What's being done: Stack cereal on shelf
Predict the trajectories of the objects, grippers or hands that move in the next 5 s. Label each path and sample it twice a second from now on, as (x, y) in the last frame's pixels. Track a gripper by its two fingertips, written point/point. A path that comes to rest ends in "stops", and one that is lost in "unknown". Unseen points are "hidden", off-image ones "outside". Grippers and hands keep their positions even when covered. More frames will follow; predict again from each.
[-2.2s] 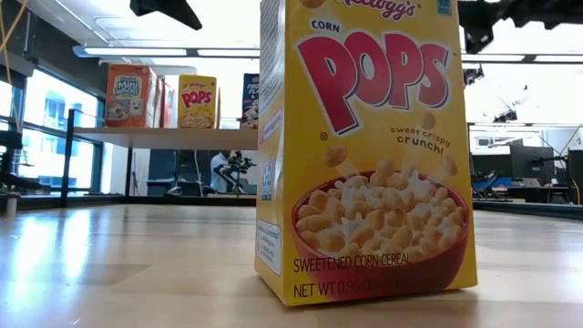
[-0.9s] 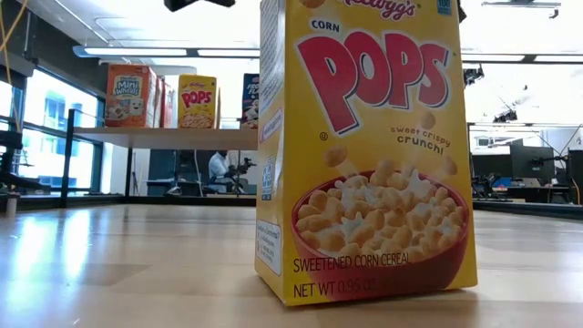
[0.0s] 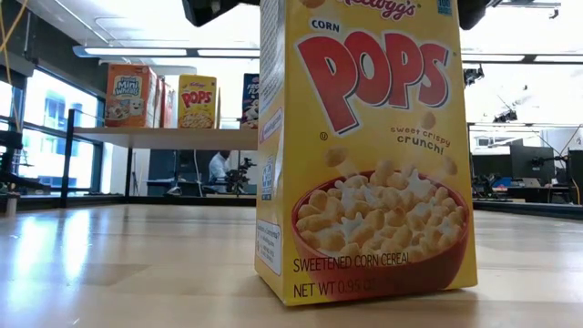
yellow Corn Pops cereal box: (363, 141) (363, 141) (363, 141) (363, 141) (363, 141) (363, 141) (362, 141) (362, 141) (361, 139) (360, 136) (316, 68)
robot's left gripper: (278, 8)/outside outside outside outside outside outside outside (318, 17)/outside (315, 82)/(353, 15) (323, 70)/(341, 35) (311, 19)/outside
robot's right gripper: (390, 50)/(377, 76) (389, 51)/(377, 77) (390, 52)/(378, 78) (390, 67)/(380, 87) (391, 70)/(382, 90) stops

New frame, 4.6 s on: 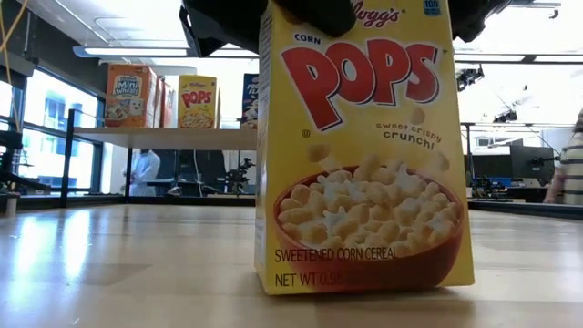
yellow Corn Pops cereal box: (360, 136) (305, 51) (250, 21) (222, 20) (214, 27) (210, 35) (206, 44) (202, 46) (199, 47) (195, 49) (189, 73)
robot's left gripper: (324, 69)/(341, 36) (297, 6)/outside outside outside (202, 2)/outside (203, 11)/(202, 3) (205, 28)/(205, 23) (193, 35)/(193, 30) (191, 37)/(190, 30) (194, 38)/(191, 31) (190, 61)/(186, 53)
robot's right gripper: (388, 71)/(382, 92) (389, 72)/(383, 93) (390, 74)/(383, 94) (390, 73)/(383, 94) (367, 62)/(365, 79) (365, 39)/(365, 55) (364, 54)/(367, 66) stops

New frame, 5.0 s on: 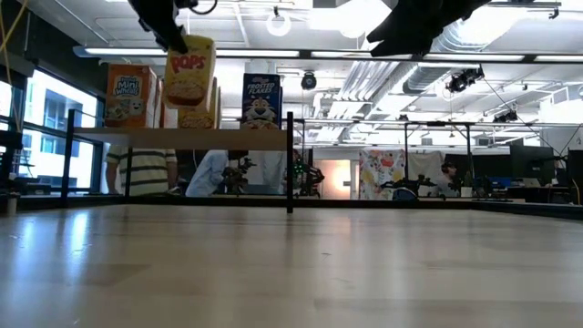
yellow Corn Pops cereal box: (189, 73) (193, 87) (193, 94) stops
robot's left gripper: (190, 61)/(186, 53) (192, 75)/(190, 70) (192, 82)/(189, 77) (191, 85)/(189, 81) (190, 86)/(188, 81) (186, 75)/(184, 69) (164, 50)/(162, 44) (126, 42)/(120, 26) (108, 27)/outside (62, 12)/outside outside

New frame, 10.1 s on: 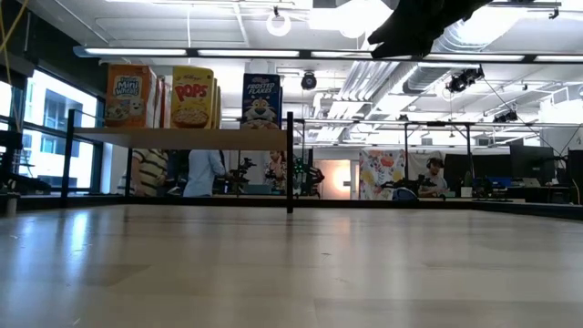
blue Frosted Flakes cereal box: hidden hidden hidden hidden hidden (71, 103) (143, 122) (200, 143) (205, 153) (203, 159) (202, 160)
robot's left gripper: outside outside outside outside outside (18, 56)/outside (166, 97)/(154, 84) (208, 118)/(203, 112) (208, 135)/(204, 130) stops

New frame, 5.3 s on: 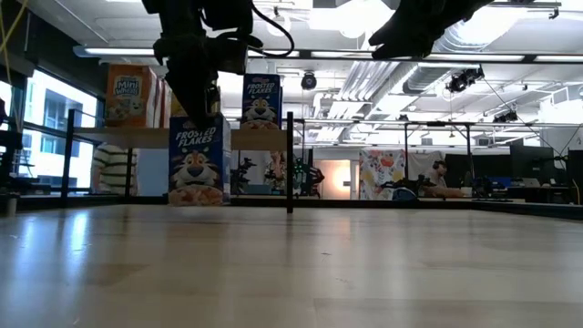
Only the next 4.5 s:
robot's left gripper: (208, 136)/(204, 131) (207, 142)/(202, 137) (208, 142)/(203, 137) (204, 133)/(197, 125) (195, 61)/(181, 42) (171, 48)/(150, 29) (165, 72)/(141, 56) (156, 88)/(130, 75) (150, 98)/(125, 93) (151, 99)/(127, 90)

